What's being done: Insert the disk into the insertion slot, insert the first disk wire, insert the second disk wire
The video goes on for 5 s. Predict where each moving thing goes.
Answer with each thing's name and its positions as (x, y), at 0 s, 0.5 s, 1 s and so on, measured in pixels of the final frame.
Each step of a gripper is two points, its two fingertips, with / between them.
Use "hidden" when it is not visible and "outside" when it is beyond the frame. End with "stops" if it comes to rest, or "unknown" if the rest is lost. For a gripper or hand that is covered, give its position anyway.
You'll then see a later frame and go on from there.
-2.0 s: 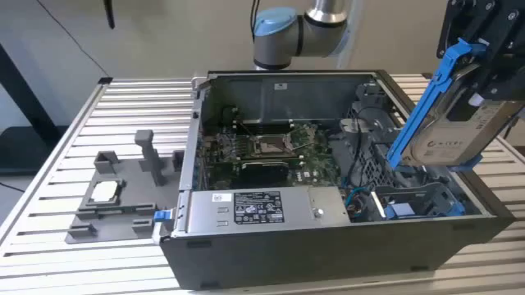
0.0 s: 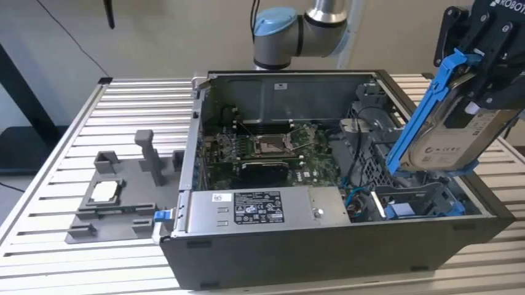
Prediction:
hard disk in blue caddy: (459, 119) (458, 123) (456, 127) (455, 131) (453, 134) (450, 138) (448, 142) (445, 146) (443, 150) (440, 154) (438, 157)
gripper: (445, 111)/(457, 123) (444, 114)/(456, 126) (443, 118)/(455, 130) (442, 121)/(453, 134) (441, 124)/(452, 136) (439, 127)/(450, 140) (436, 131)/(447, 143) (434, 134)/(444, 147) (432, 138)/(442, 151) (429, 142)/(440, 154) (427, 145)/(437, 158)

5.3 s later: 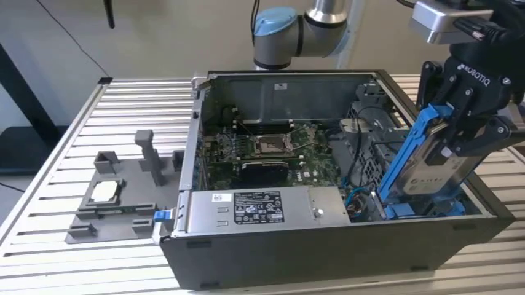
hard disk in blue caddy: (437, 159) (435, 162) (433, 165) (431, 168) (428, 171) (426, 172) (420, 182) (409, 205) (404, 215) stops
gripper: (426, 147)/(436, 160) (426, 150)/(435, 162) (425, 152)/(434, 165) (423, 156)/(432, 169) (419, 159)/(428, 172) (416, 159)/(425, 172) (415, 159)/(424, 171) (415, 158)/(424, 171) (414, 156)/(426, 173) (415, 155)/(426, 171) (416, 151)/(428, 168)

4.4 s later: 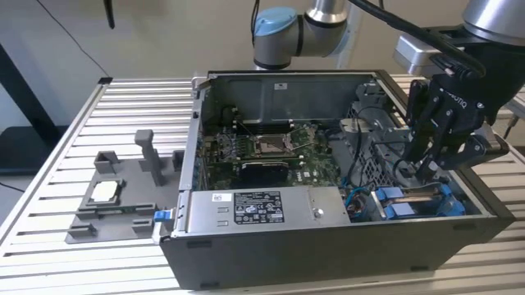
gripper: (414, 155)/(426, 172) (416, 152)/(428, 168) (417, 149)/(429, 165) (418, 146)/(431, 162) (420, 144)/(432, 160) (420, 140)/(432, 156) (415, 133)/(427, 147) (412, 132)/(423, 147) stops

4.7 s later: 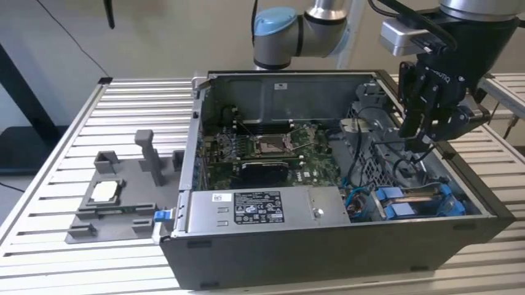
gripper: (409, 134)/(421, 148) (409, 134)/(421, 148) (409, 134)/(421, 148) (411, 137)/(417, 145) (412, 139)/(416, 143) (412, 139)/(416, 143) (412, 139)/(416, 143) (413, 141)/(417, 145) (414, 146)/(418, 150) (417, 150)/(421, 154) (419, 153)/(423, 158)

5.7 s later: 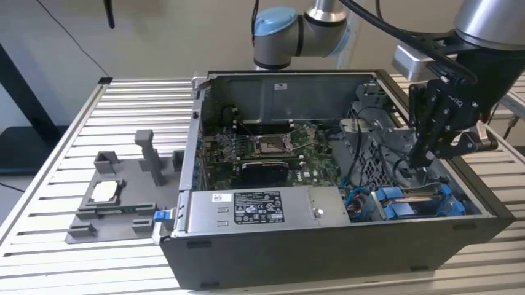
gripper: (419, 157)/(422, 162) (422, 160)/(425, 164) (426, 162)/(430, 167) (430, 165)/(434, 170) (432, 169)/(435, 173) (432, 172)/(436, 177) (431, 174)/(435, 178) (430, 175)/(434, 180) stops

